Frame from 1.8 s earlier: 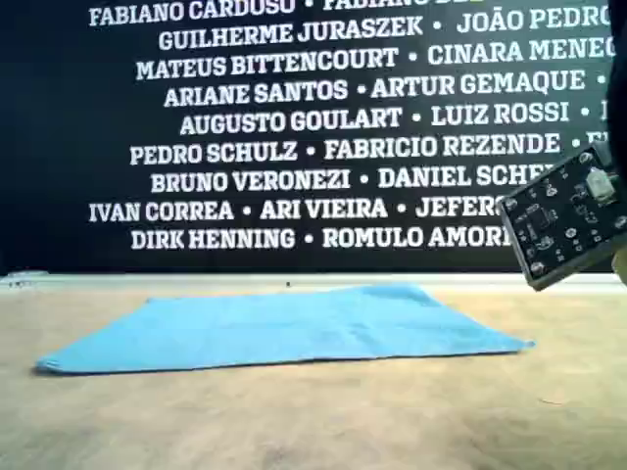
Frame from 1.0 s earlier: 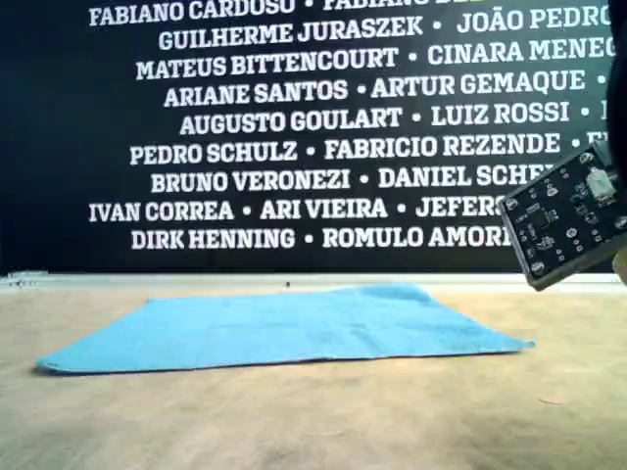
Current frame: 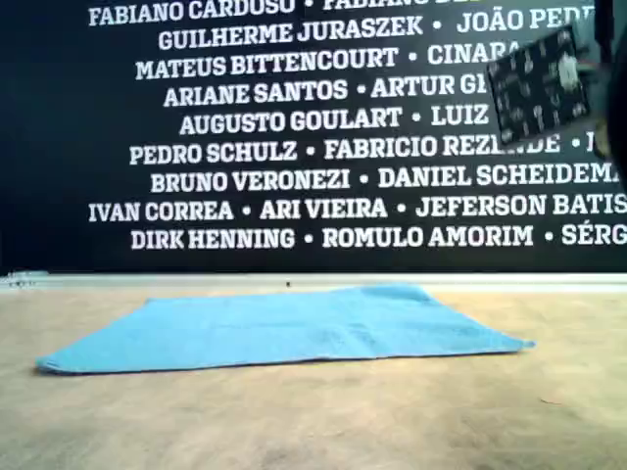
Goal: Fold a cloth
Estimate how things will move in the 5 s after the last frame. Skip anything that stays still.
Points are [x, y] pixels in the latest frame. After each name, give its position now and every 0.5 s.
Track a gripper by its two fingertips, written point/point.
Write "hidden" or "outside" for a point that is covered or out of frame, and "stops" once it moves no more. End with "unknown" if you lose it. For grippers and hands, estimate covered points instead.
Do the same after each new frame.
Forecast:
left gripper: outside outside outside outside [0, 364]/[38, 320] [15, 372]/[58, 325] [33, 372]/[79, 322] [55, 353]/[95, 304] [53, 371]/[96, 323] [77, 368]/[116, 323] [81, 354]/[111, 322]
right gripper: [602, 156]/[597, 147] [568, 150]/[562, 143] [565, 197]/[555, 181] [562, 244]/[548, 220] [558, 292]/[541, 258] [548, 329]/[531, 299] [536, 358]/[521, 331] [527, 352]/[512, 326] [522, 353]/[507, 327] [502, 353]/[487, 331] [500, 353]/[490, 340]

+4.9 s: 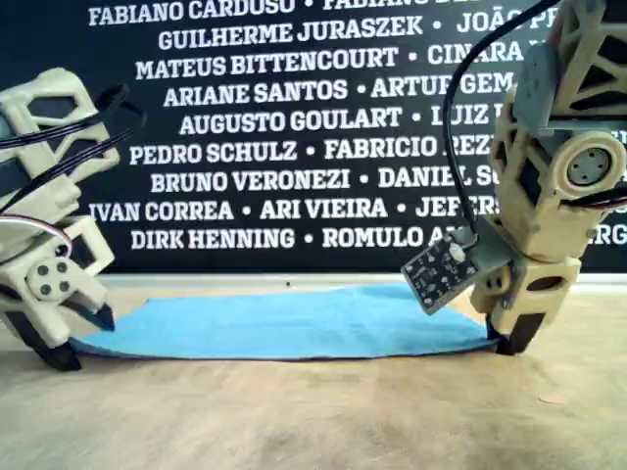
blue cloth: [296, 326] [293, 324] [281, 330] [266, 338] [261, 333] [265, 318] [276, 302] [286, 300] [289, 302] [277, 306] [274, 309]
left gripper: [77, 368]/[112, 330] [97, 300]/[108, 289] [68, 304]/[77, 297] [28, 328]/[39, 317] [7, 313]/[17, 304] [40, 284]/[47, 276] [121, 270]/[129, 264] [156, 263]/[164, 258] [168, 273]/[174, 267] [160, 268]/[168, 263] [157, 274]/[169, 259]
right gripper: [502, 353]/[491, 340] [493, 352]/[488, 340] [488, 342]/[483, 331] [483, 330]/[477, 320] [470, 310]/[464, 302] [448, 279]/[442, 272] [428, 249]/[423, 243] [438, 260]/[433, 255] [449, 268]/[443, 262] [461, 272]/[453, 257] [466, 263]/[457, 245]

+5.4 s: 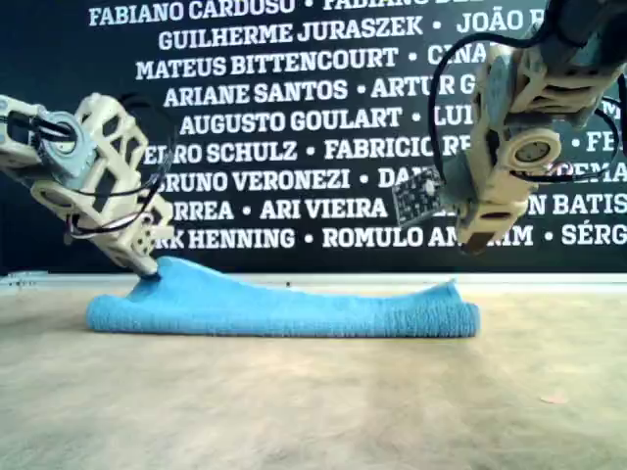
left gripper: [156, 280]/[172, 255] [147, 246]/[166, 218] [149, 264]/[168, 234] [167, 254]/[181, 223] [148, 260]/[168, 232] [148, 263]/[167, 232] [145, 264]/[167, 232] [137, 241]/[164, 207] [118, 238]/[152, 207] outside outside
right gripper: [467, 253]/[458, 234] [474, 225]/[464, 207] [479, 214]/[467, 194] [476, 215]/[464, 196] [481, 215]/[469, 195] [480, 215]/[468, 196] [480, 215]/[468, 196] [483, 222]/[470, 202] [493, 227]/[478, 205] [550, 102]/[539, 79] [566, 103]/[565, 70]

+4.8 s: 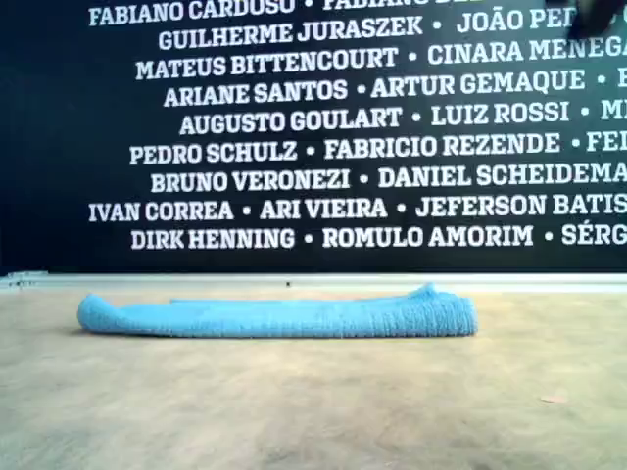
left gripper: outside outside outside outside [94, 308]/[118, 258] [106, 325]/[132, 276] [107, 333]/[132, 287] [109, 333]/[132, 286] [111, 329]/[127, 298] [125, 302]/[132, 293] [112, 328]/[120, 319]
right gripper: [580, 35]/[571, 12] [551, 180]/[558, 136] [551, 235]/[558, 188] [506, 281]/[502, 240] [474, 312]/[462, 277] [464, 322]/[451, 290] [461, 334]/[448, 302] [460, 337]/[448, 305] [457, 333]/[448, 308] [456, 332]/[451, 322] [466, 316]/[461, 307]

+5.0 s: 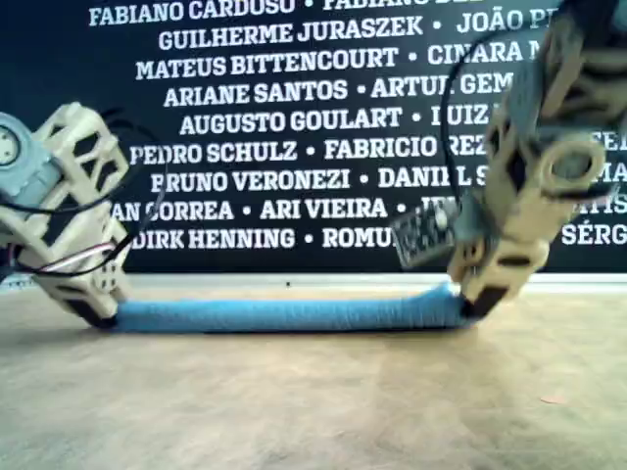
blue cloth: [286, 313] [278, 324] [271, 331] [261, 342] [260, 341] [260, 348] [260, 348] [260, 348] [260, 348] [260, 347] [255, 346]
left gripper: [112, 328]/[120, 319] [82, 329]/[90, 320] [50, 334]/[59, 322] [10, 361]/[19, 347] [12, 348]/[40, 305] outside outside outside outside outside outside
right gripper: [466, 316]/[461, 307] [464, 348]/[458, 336] [477, 343]/[472, 330] [487, 358]/[480, 344] [489, 308]/[476, 277] [514, 284]/[498, 241] [537, 259]/[517, 205] [517, 234]/[498, 181] [521, 357]/[493, 306] [503, 372]/[479, 329] [472, 351]/[454, 318]

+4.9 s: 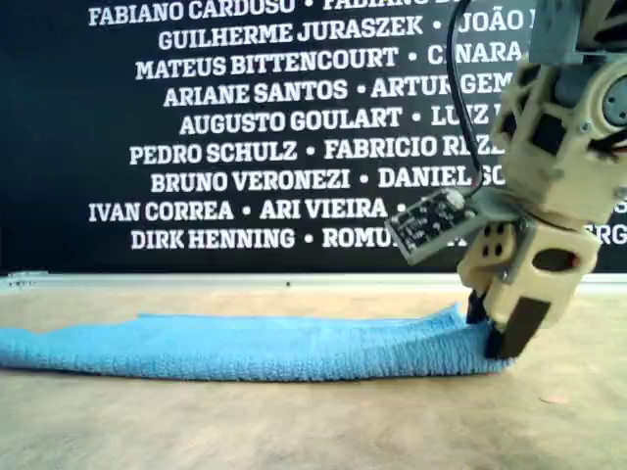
blue cloth: [260, 347] [235, 343] [211, 339] [186, 335] [171, 336] [157, 337] [142, 338] stops
right gripper: [491, 357]/[472, 322] [395, 328]/[379, 302] [299, 298]/[287, 281] [204, 268]/[194, 260] [167, 270]/[151, 252] [131, 271]/[108, 243] [94, 272]/[65, 235] [245, 201]/[221, 159] [396, 131]/[376, 84] [465, 120]/[446, 71] [513, 124]/[493, 74]

